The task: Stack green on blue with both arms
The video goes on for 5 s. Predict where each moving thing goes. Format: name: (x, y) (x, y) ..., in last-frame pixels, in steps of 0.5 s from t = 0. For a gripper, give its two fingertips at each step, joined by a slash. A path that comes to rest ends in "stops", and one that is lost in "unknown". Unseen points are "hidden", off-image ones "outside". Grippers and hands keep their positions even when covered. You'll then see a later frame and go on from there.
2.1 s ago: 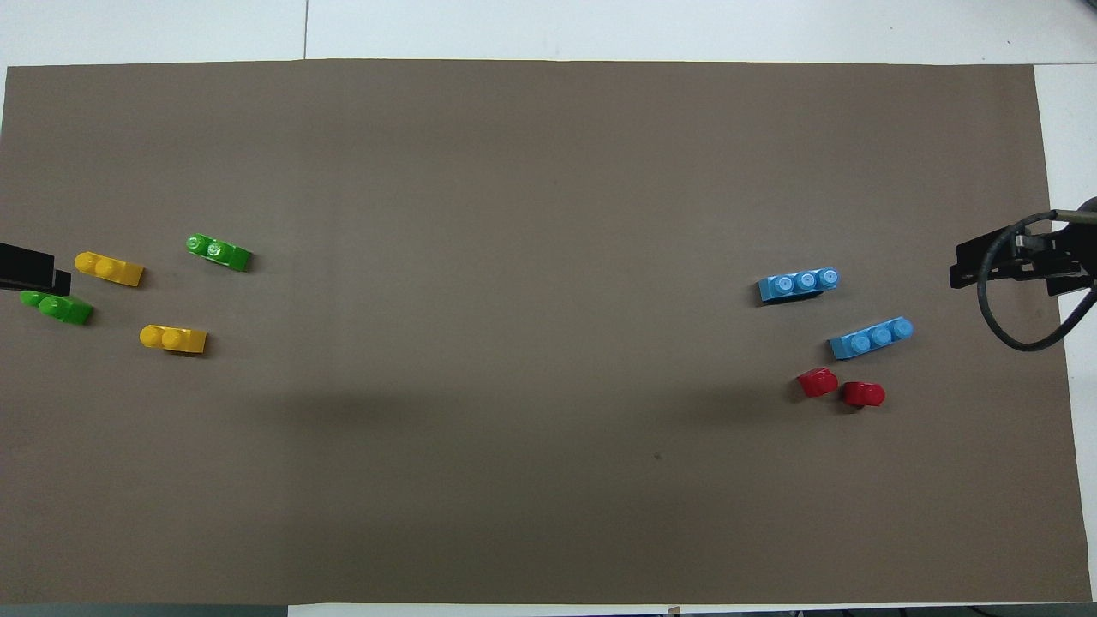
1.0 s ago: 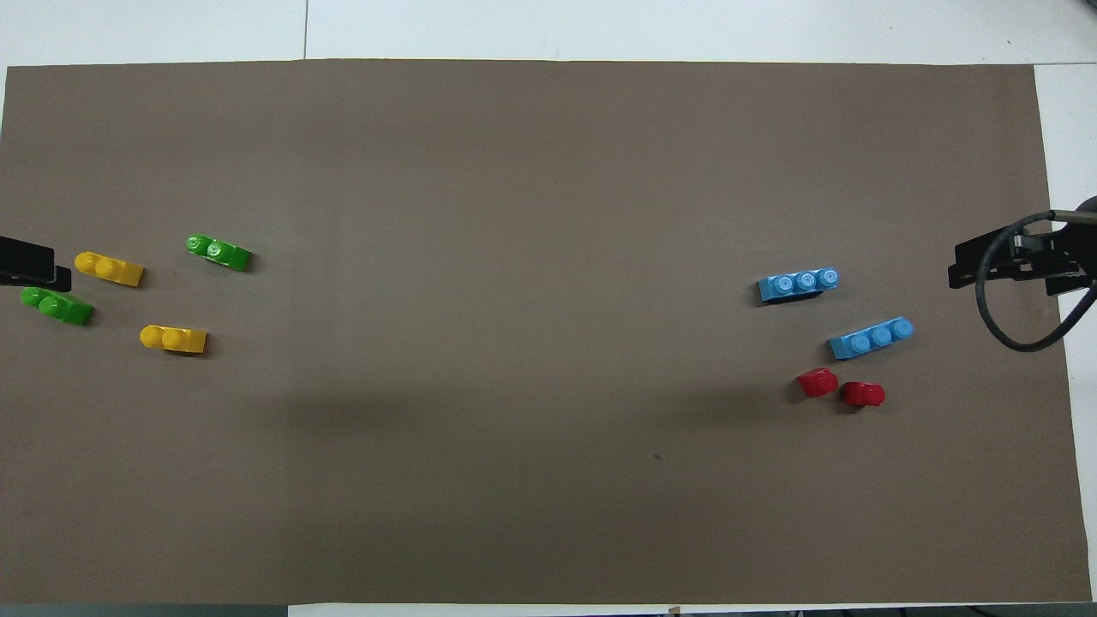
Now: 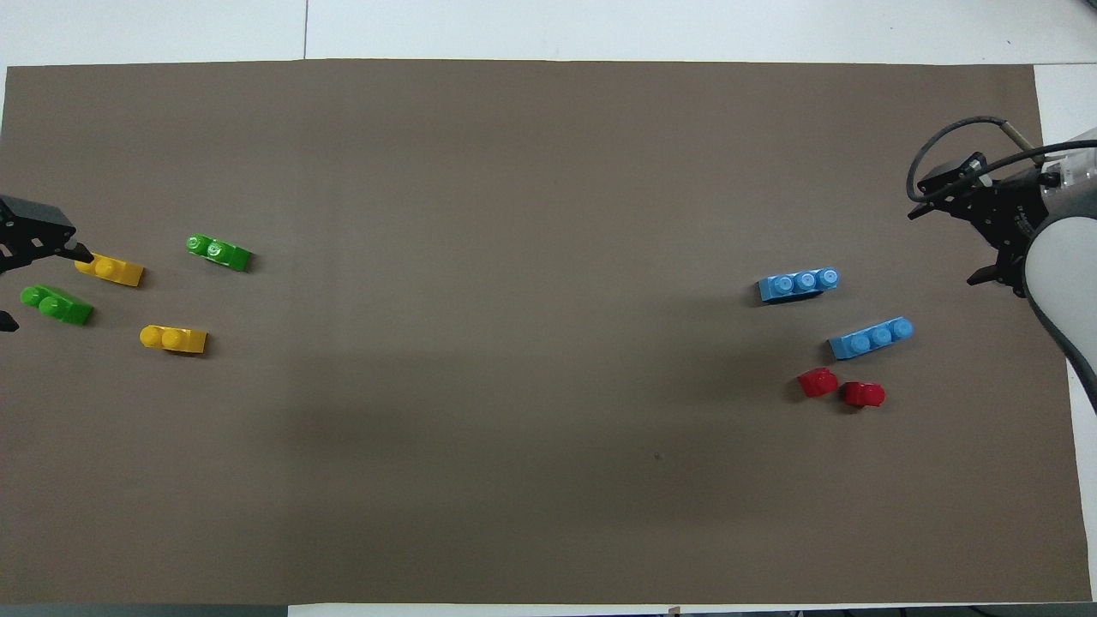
green brick: (218, 252) (218, 252) (218, 252) (218, 252) (218, 252) (218, 252) (218, 252) (218, 250) (223, 246) (240, 248) (282, 255)
blue brick: (799, 284) (799, 284) (799, 284) (799, 284) (799, 284) (797, 282) (790, 271) (740, 256) (620, 273) (534, 317) (508, 346)
robot's left gripper: (78, 254)/(7, 317) (88, 239)/(41, 315) (124, 230)/(90, 302) (167, 212)/(145, 277) (188, 213)/(172, 274) (210, 220)/(193, 277) (209, 219)/(189, 276) (208, 223)/(194, 265) (203, 226)/(197, 246) (213, 228)/(209, 250) (254, 239)/(251, 264)
robot's right gripper: (973, 274)/(916, 214) (898, 282)/(874, 215) (867, 289)/(851, 227) (848, 286)/(835, 226) (833, 294)/(821, 236) (818, 296)/(809, 253) (810, 282)/(806, 261) (768, 255)/(762, 231) (621, 278)/(620, 252) (538, 335)/(539, 310) (529, 363)/(528, 341)

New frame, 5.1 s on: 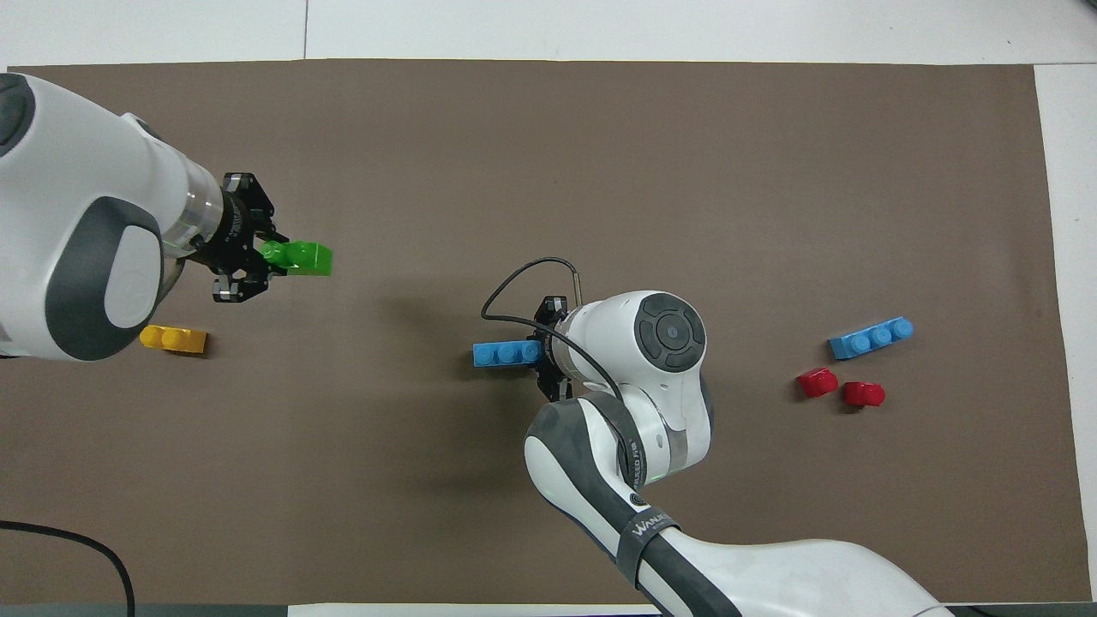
green brick: (297, 257) (415, 295) (478, 346) (492, 358) (494, 354) (500, 353) (507, 352) stops
robot's left gripper: (284, 243)/(282, 269) (397, 280)/(397, 306) (463, 334)/(463, 359) (477, 345)/(477, 369) (475, 340)/(475, 363) (481, 342)/(483, 365) (481, 336)/(483, 365) (430, 288)/(438, 356) (272, 253)/(269, 332) (160, 254)/(122, 331) (107, 285)/(26, 328)
robot's right gripper: (533, 363)/(532, 341) (540, 364)/(539, 341) (538, 363)/(537, 341) (538, 363)/(537, 341) (538, 363)/(537, 341) (538, 363)/(537, 341) (538, 363)/(538, 341) (577, 359)/(579, 308) (677, 314)/(670, 251) (845, 293)/(801, 236) (980, 274)/(906, 245)

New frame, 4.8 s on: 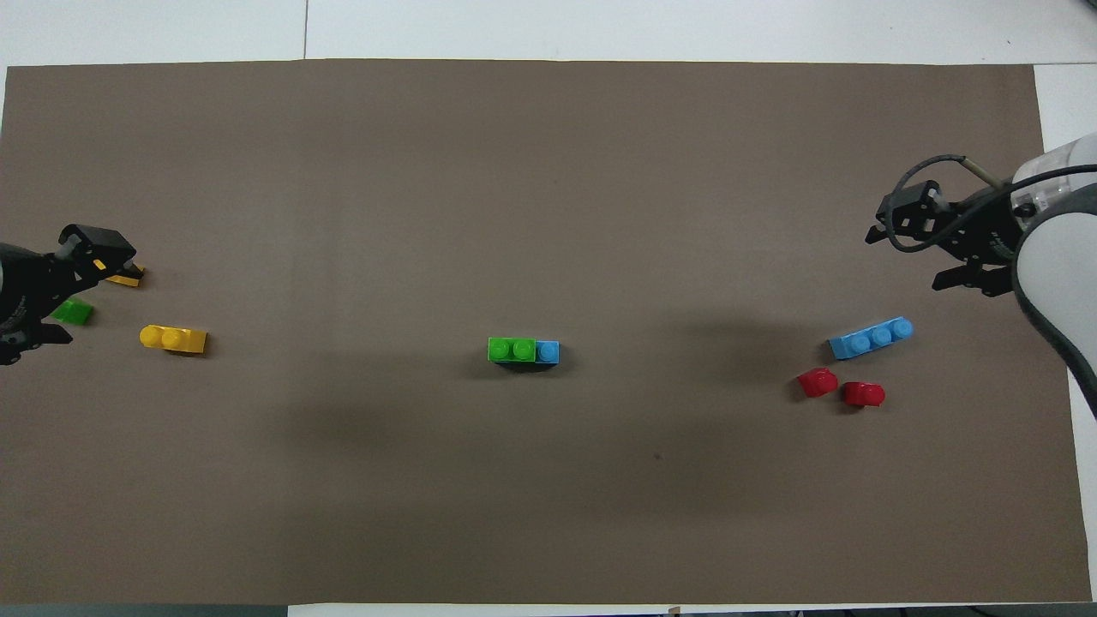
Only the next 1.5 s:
robot's left gripper: (127, 271)/(61, 330) (96, 300)/(6, 324) (67, 311)/outside (54, 300)/outside
robot's right gripper: (934, 279)/(872, 237) (1026, 293)/(940, 278) (1057, 293)/(965, 287) (1060, 293)/(967, 287)

